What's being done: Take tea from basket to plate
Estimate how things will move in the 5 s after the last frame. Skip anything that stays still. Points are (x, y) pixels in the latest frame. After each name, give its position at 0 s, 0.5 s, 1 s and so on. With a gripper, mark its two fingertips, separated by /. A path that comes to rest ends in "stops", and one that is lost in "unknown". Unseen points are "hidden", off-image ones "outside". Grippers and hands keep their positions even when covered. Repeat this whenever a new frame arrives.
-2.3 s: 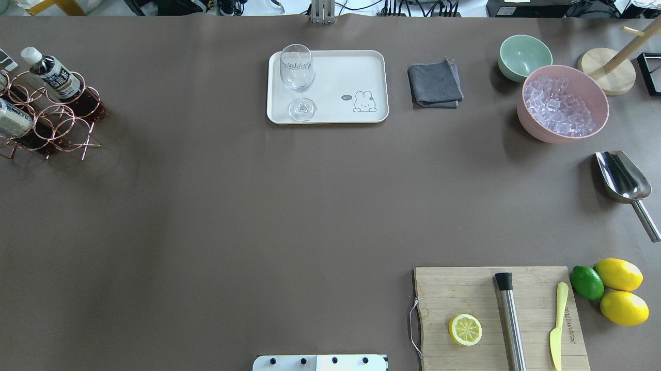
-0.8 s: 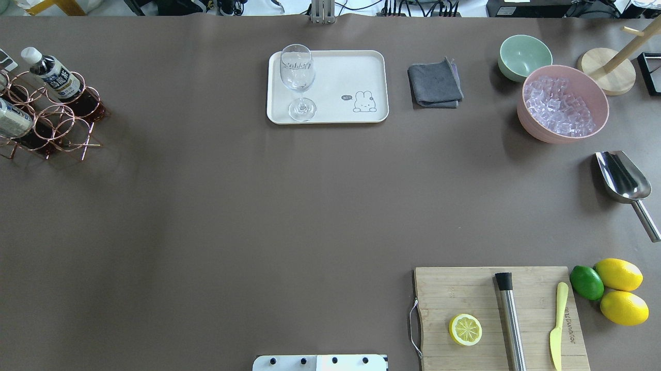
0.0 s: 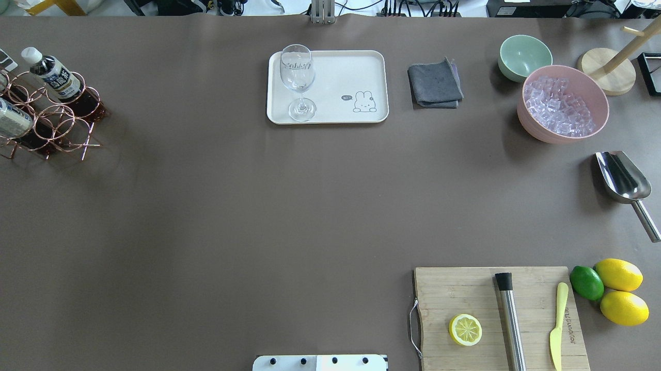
copper wire basket: (31, 108) (31, 108) (31, 108) (31, 108) (31, 108) (31, 108) (28, 109) (24, 111) (20, 112) (58, 101) (126, 126)
tea bottle with white cap: (65, 86) (65, 86) (65, 86) (65, 86) (65, 86) (65, 86) (62, 86) (57, 87) (52, 88) (94, 69) (172, 90)
tea bottle with white cap: (17, 124) (17, 124) (17, 124) (17, 124) (17, 124) (17, 124) (14, 126) (9, 129) (5, 132) (50, 118) (124, 137)
tea bottle with white cap: (2, 88) (2, 88) (2, 88) (2, 88) (2, 88) (2, 88) (2, 91) (1, 96) (0, 101) hidden (72, 101)
robot's left gripper: outside outside outside outside outside outside outside outside outside outside (56, 54)/(57, 43)
robot's right gripper: outside outside outside outside (656, 109)/outside (642, 112)/outside (642, 115)/outside stops

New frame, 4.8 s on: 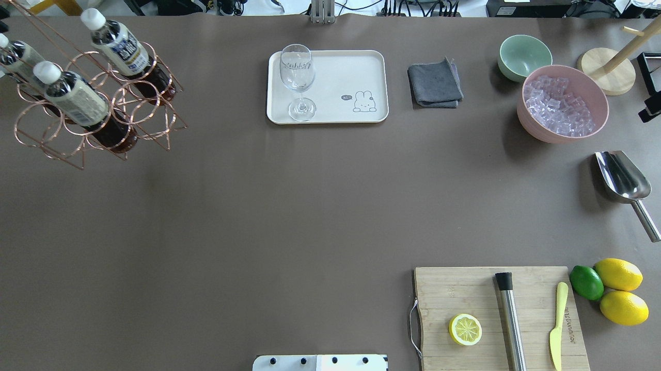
copper wire basket: (91, 96) (173, 154) (250, 164) (270, 178) (281, 192) (292, 200) (300, 185) (303, 202) (307, 196) (311, 190) (311, 190)
tea bottle with white cap: (131, 58) (224, 120) (293, 129) (312, 145) (323, 162) (334, 172) (341, 156) (345, 176) (347, 169) (349, 162) (349, 162)
tea bottle with white cap: (87, 108) (174, 165) (251, 177) (271, 192) (282, 208) (292, 216) (300, 199) (304, 217) (308, 211) (313, 205) (312, 204)
tea bottle with white cap: (33, 74) (123, 127) (199, 139) (219, 154) (231, 169) (243, 176) (253, 159) (257, 179) (261, 174) (264, 169) (264, 167)
robot's left gripper: (2, 33)/(3, 22) (133, 81)/(134, 70) (225, 116)/(225, 105) (263, 147)/(263, 135) (269, 139)/(269, 127) (281, 155)/(282, 143) (293, 158)/(293, 147) (300, 156)/(300, 145) (305, 153)/(305, 142) stops
robot's right gripper: (643, 117)/outside (643, 117)/outside (643, 118)/outside (643, 120)/outside (642, 120)/outside (638, 120)/outside (600, 109)/(642, 98) (528, 103)/(569, 91) (501, 104)/(541, 89) (429, 125)/(463, 100) (367, 147)/(401, 118)

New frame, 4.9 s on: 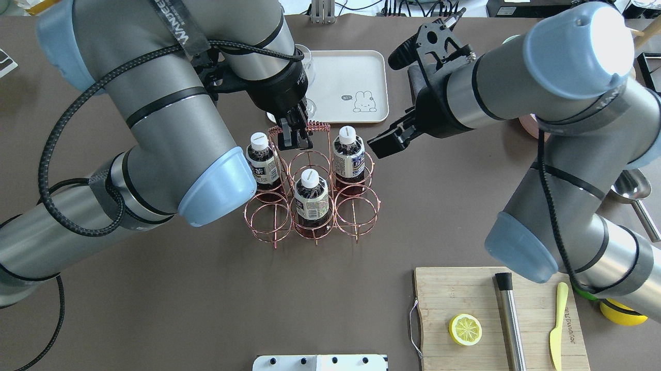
robot's right gripper: (374, 145)/(408, 116) (350, 149)/(381, 119) (348, 146)/(375, 116) (343, 156)/(368, 126) (340, 156)/(363, 128) (340, 154)/(359, 129) (340, 152)/(358, 130) (341, 149)/(356, 131) (341, 147)/(354, 133) stops

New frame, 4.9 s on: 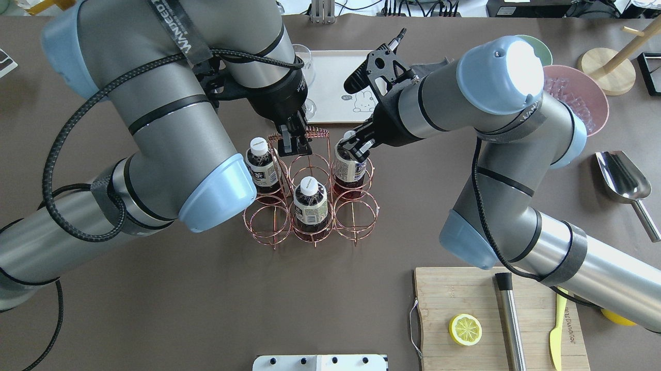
tea bottle with white cap: (350, 165) (355, 157) (360, 132) (367, 101) (375, 70) (372, 44) (365, 25) (360, 33) (357, 55) (357, 58) (357, 61)
robot's right gripper: (343, 147)/(352, 136) (347, 138)/(357, 126) (358, 107)/(369, 96) (360, 74)/(372, 64) (371, 36)/(384, 27) outside outside (347, 11)/(359, 3) (349, 28)/(360, 20) (351, 33)/(362, 26) (351, 37)/(362, 29)

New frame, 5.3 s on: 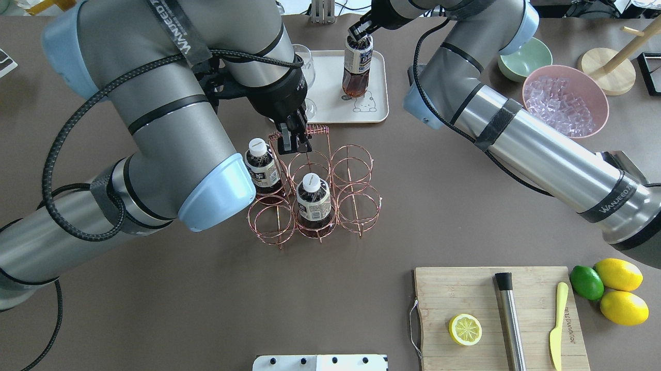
copper wire basket: (312, 189) (250, 136) (179, 132) (107, 132) (71, 121) (45, 108) (40, 76) (48, 78) (61, 85) (63, 88) (65, 90)
tea bottle with white cap: (314, 204) (250, 151) (175, 146) (98, 145) (55, 133) (21, 118) (20, 85) (32, 87) (50, 94) (53, 99) (55, 103)
tea bottle with white cap: (264, 171) (204, 115) (138, 104) (72, 97) (36, 86) (8, 75) (6, 53) (16, 56) (32, 63) (31, 67) (31, 69)
robot's left gripper: (285, 133)/(285, 122) (220, 92)/(221, 81) (125, 66)/(128, 55) (27, 71)/(33, 61) outside outside outside outside outside outside outside
robot's right gripper: (353, 38)/(363, 30) (347, 40)/(367, 26) (345, 43)/(375, 20) (375, 39)/(411, 16) (477, 35)/(513, 18) (567, 57)/(604, 45) (627, 95)/outside outside outside outside outside

